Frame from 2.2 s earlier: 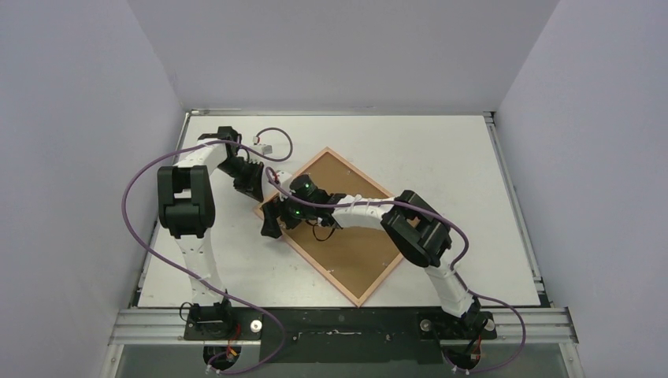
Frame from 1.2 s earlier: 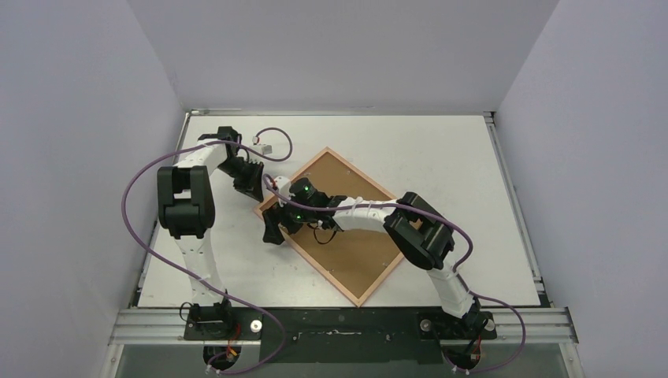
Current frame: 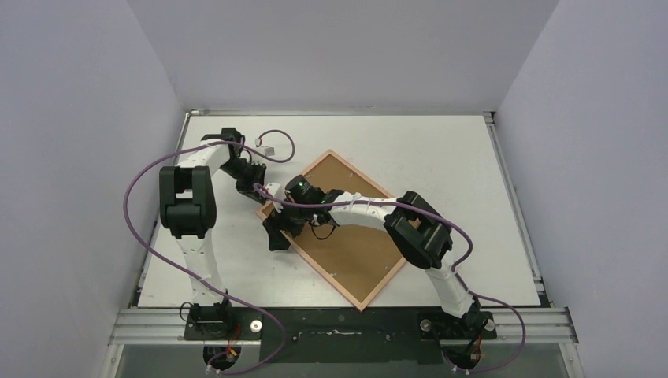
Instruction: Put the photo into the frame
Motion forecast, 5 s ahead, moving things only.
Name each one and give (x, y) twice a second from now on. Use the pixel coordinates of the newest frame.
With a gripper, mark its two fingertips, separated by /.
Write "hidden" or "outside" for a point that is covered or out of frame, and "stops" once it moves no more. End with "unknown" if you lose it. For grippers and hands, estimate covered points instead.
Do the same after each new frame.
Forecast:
pink picture frame with photo: (345, 229) (345, 229) (350, 232) (355, 236) (356, 237) stops
robot's left gripper: (266, 203)/(266, 203) (266, 203)/(266, 203) (268, 207)/(268, 207) (272, 218)/(272, 218) (275, 198)/(280, 197) (288, 199)/(289, 199) (289, 206)/(290, 206) (289, 207)/(290, 207) (288, 204)/(290, 203) (291, 210)/(292, 210) (291, 210)/(291, 210)
robot's right gripper: (269, 249)/(280, 231) (268, 239)/(283, 223) (263, 213)/(280, 200) (295, 184)/(315, 182) (296, 182)/(317, 186) (298, 185)/(318, 195) (293, 181)/(313, 194) (293, 179)/(313, 194) stops

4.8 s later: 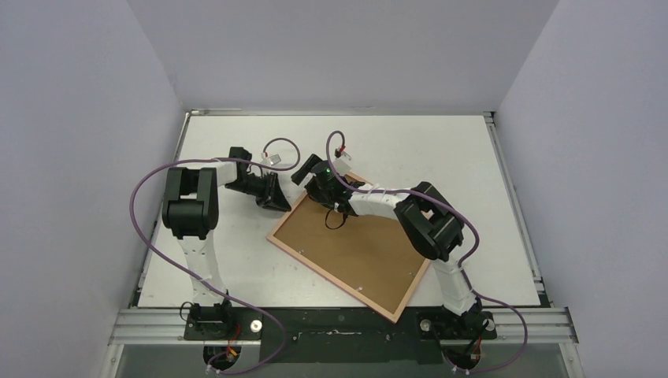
pink picture frame with photo: (360, 238) (360, 238) (360, 238) (360, 238) (360, 238) (360, 238) (354, 235) (331, 208) (335, 206) (331, 203) (328, 200)
robot's left gripper: (291, 210)/(291, 210) (291, 210)/(291, 210) (279, 208)/(284, 205) (269, 220)/(276, 220) (248, 210)/(255, 210) (244, 209)/(252, 208) (243, 209)/(252, 208) (221, 160)/(234, 181) (249, 166)/(253, 202) (274, 173)/(266, 203) (276, 177)/(274, 183)
robot's right gripper: (293, 176)/(313, 191) (294, 175)/(313, 189) (333, 169)/(354, 182) (367, 206)/(396, 209) (322, 272)/(343, 253) (324, 283)/(334, 272) (319, 274)/(322, 271) (287, 215)/(291, 212) (294, 211)/(297, 209) (295, 205)/(298, 203) (291, 201)/(300, 195)

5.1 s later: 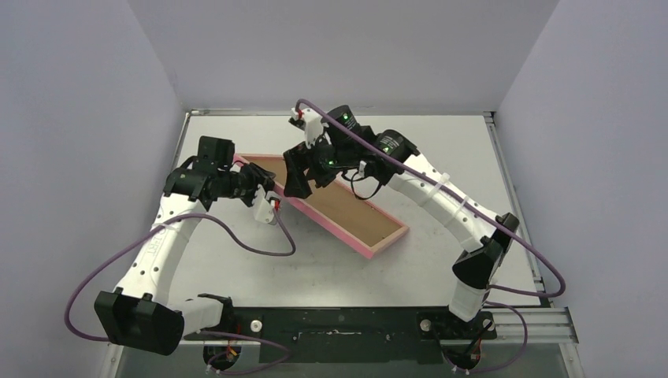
pink picture frame with photo: (327, 199) (324, 197) (315, 193) (312, 193) (310, 190) (311, 167) (333, 156) (338, 177) (335, 206) stops
robot's left gripper: (275, 178)/(273, 183) (272, 176)/(271, 182) (270, 173)/(268, 178) (269, 173)/(268, 178) (266, 169)/(265, 177) (227, 115)/(244, 147) (214, 134)/(235, 151) (217, 171)/(239, 173) (216, 187)/(240, 187) (218, 192)/(241, 191) (218, 197)/(242, 195)
robot's right gripper: (287, 192)/(305, 178) (308, 213)/(327, 186) (324, 226)/(341, 197) (328, 223)/(338, 199) (330, 201)/(333, 195) (318, 170)/(323, 165) (364, 130)/(369, 130) (379, 178)/(383, 179) (382, 217)/(386, 219) (383, 208)/(395, 212) (397, 195)/(422, 202)

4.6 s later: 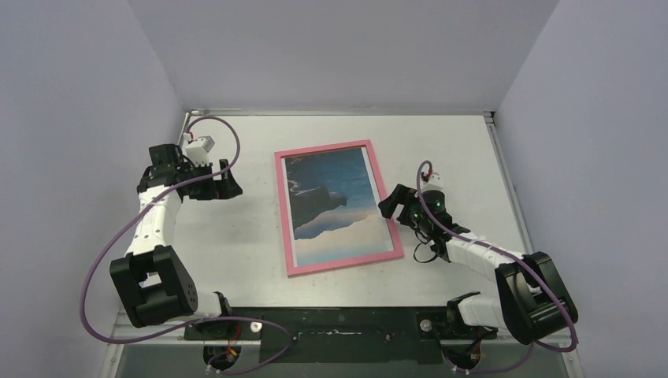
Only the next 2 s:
robot's left gripper: (218, 192)/(241, 191) (221, 199)/(246, 198) (227, 197)/(254, 199) (225, 196)/(252, 196) (223, 190)/(251, 190)
robot's right gripper: (380, 204)/(402, 210) (418, 185)/(444, 195) (449, 192)/(473, 206) (447, 198)/(472, 208) (440, 193)/(466, 200)

